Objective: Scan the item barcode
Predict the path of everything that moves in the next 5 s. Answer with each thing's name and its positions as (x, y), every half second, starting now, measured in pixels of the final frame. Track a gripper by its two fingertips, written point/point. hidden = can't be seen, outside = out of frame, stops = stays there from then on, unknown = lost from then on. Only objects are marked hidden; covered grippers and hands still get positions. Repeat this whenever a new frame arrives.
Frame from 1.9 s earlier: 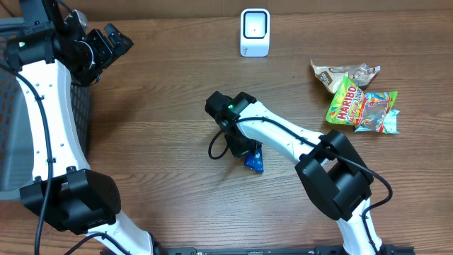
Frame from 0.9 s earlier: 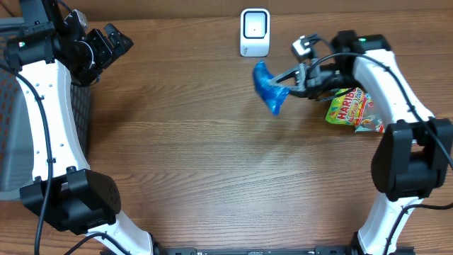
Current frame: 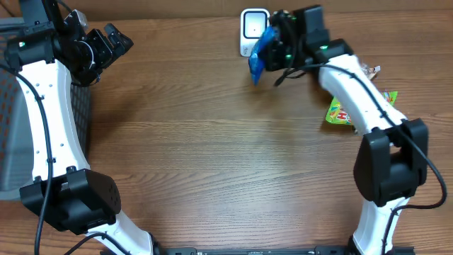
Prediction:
blue Oreo pack: (260, 55) (253, 25) (250, 27) (250, 26) (268, 35) (312, 59) (355, 84) (340, 94) (316, 99) stops
crumpled beige snack bag: (343, 76) (343, 76) (343, 76) (343, 76) (343, 76) (343, 76) (343, 76) (339, 70) (335, 64) stops
robot's right gripper: (260, 54)/(260, 54) (252, 36)/(253, 36) (251, 44)/(251, 44) (254, 43)/(254, 43) (260, 51)/(260, 51) (253, 58)/(253, 58) (362, 74)/(362, 74) (363, 84)/(375, 90) (368, 80)/(409, 93) (393, 119)/(442, 134) (371, 127)/(410, 135)

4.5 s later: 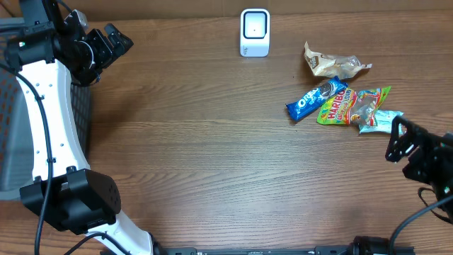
robot's left gripper: (103, 68)/(129, 44) (103, 68)/(129, 44) (103, 68)/(129, 44) (103, 68)/(129, 44) (103, 68)/(129, 44) (133, 46)/(170, 48) (129, 89)/(170, 103) (127, 135)/(168, 140) (132, 146)/(171, 150) stops
robot's right gripper: (393, 119)/(442, 134) (371, 127)/(410, 135) (358, 139)/(393, 147) stops

